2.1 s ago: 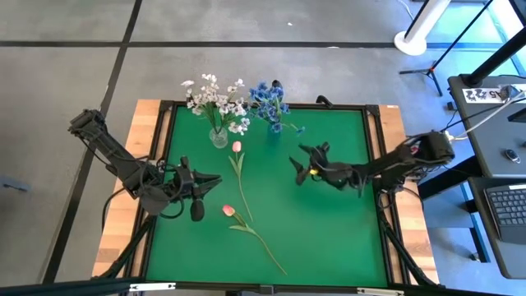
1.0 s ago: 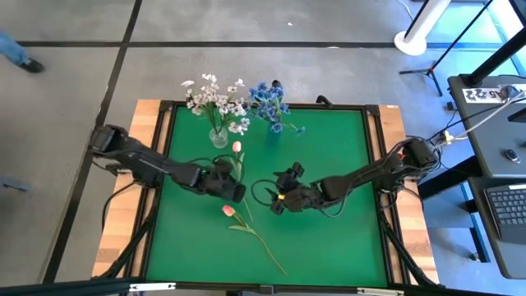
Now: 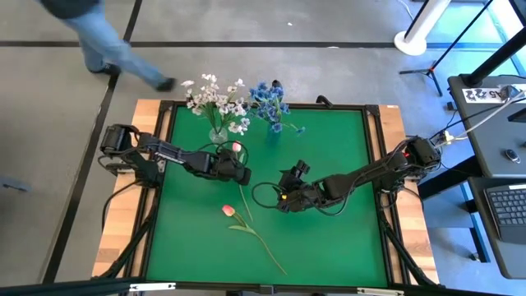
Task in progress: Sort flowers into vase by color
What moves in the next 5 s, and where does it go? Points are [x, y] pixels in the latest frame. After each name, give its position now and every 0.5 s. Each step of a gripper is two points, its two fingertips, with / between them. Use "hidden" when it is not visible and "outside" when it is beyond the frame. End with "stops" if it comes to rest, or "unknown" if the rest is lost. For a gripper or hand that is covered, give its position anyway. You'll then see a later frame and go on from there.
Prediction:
pink tulip: [239, 175] [239, 175] [240, 175] [231, 176] [208, 144] [215, 116] [204, 109] [202, 106] [210, 107] [217, 117] [218, 121]
pink tulip: [250, 232] [250, 232] [241, 234] stops
robot's left gripper: [232, 173]/[241, 175] [237, 173]/[244, 175] [239, 173]/[239, 173] [231, 176]/[231, 177] [208, 153]/[208, 153] [229, 122]/[229, 122] [204, 114]/[204, 114] [198, 105]/[198, 105] [211, 110]/[211, 110] [212, 115]/[219, 122] [193, 121]/[207, 128]
robot's right gripper: [274, 186]/[281, 172] [274, 185]/[281, 171] [274, 185]/[281, 171] [279, 178]/[287, 164] [278, 179]/[287, 165] [278, 178]/[286, 164] [279, 178]/[287, 164] [278, 178]/[287, 164] [277, 176]/[286, 162] [277, 176]/[286, 162] [275, 184]/[282, 169]

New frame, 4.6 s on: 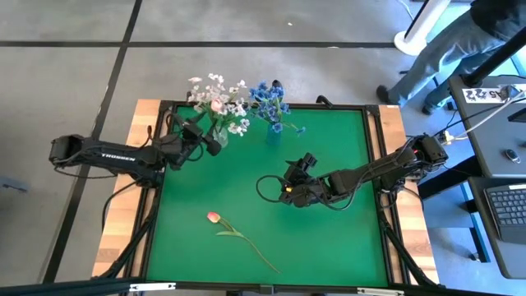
pink tulip: [238, 235] [238, 235] [238, 235] [238, 235] [238, 233] [246, 209] [255, 187] [264, 173] [263, 175] [248, 169] [239, 169]
robot's left gripper: [209, 113]/[218, 121] [196, 129]/[209, 137] [215, 194]/[215, 208] [218, 196]/[221, 209] [219, 196]/[221, 209] [216, 188]/[219, 204] [211, 183]/[215, 201] [256, 181]/[258, 195] [267, 167]/[270, 180] [257, 168]/[257, 168] [216, 147]/[216, 147]
robot's right gripper: [277, 176]/[286, 162] [271, 191]/[277, 175] [255, 231]/[254, 214] [239, 248]/[239, 231] [246, 237]/[247, 225] [261, 211]/[261, 211] [277, 176]/[277, 176] [272, 180]/[272, 180] [272, 183]/[272, 183] [274, 180]/[275, 176] [283, 177]/[286, 163]

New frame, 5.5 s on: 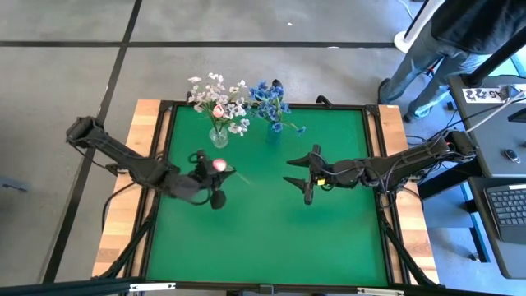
pink tulip: [219, 123] [219, 123] [219, 123] [219, 124] [221, 124] [223, 126] [223, 130] [227, 135] stops
pink tulip: [229, 170] [211, 138] [203, 115] [208, 115] [215, 121] [218, 122] [217, 125] [220, 127] stops
robot's left gripper: [236, 171]/[236, 171] [206, 139]/[206, 139] [201, 111]/[201, 111] [208, 110]/[208, 111] [215, 119]/[216, 120] [219, 119]/[220, 119] [216, 124]/[217, 124] [219, 117]/[225, 122] [210, 116]/[222, 125] [196, 117]/[205, 129] [209, 167]/[210, 173]
robot's right gripper: [283, 177]/[287, 163] [284, 177]/[287, 163] [284, 178]/[288, 163] [285, 179]/[289, 164] [286, 179]/[290, 165] [286, 179]/[290, 165] [286, 179]/[290, 165] [286, 179]/[290, 165] [286, 179]/[290, 165] [287, 177]/[291, 164] [303, 169]/[304, 160]

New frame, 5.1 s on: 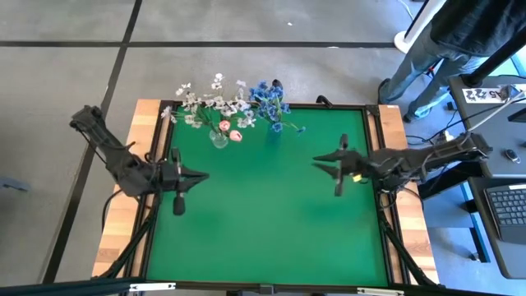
robot's left gripper: [209, 174]/[209, 176] [207, 163]/[207, 164] [193, 153]/[193, 153] [206, 165]/[206, 165] stops
robot's right gripper: [311, 165]/[311, 160] [344, 153]/[344, 152] [344, 158]/[344, 157] [333, 168]/[333, 168] [333, 160]/[333, 160] stops

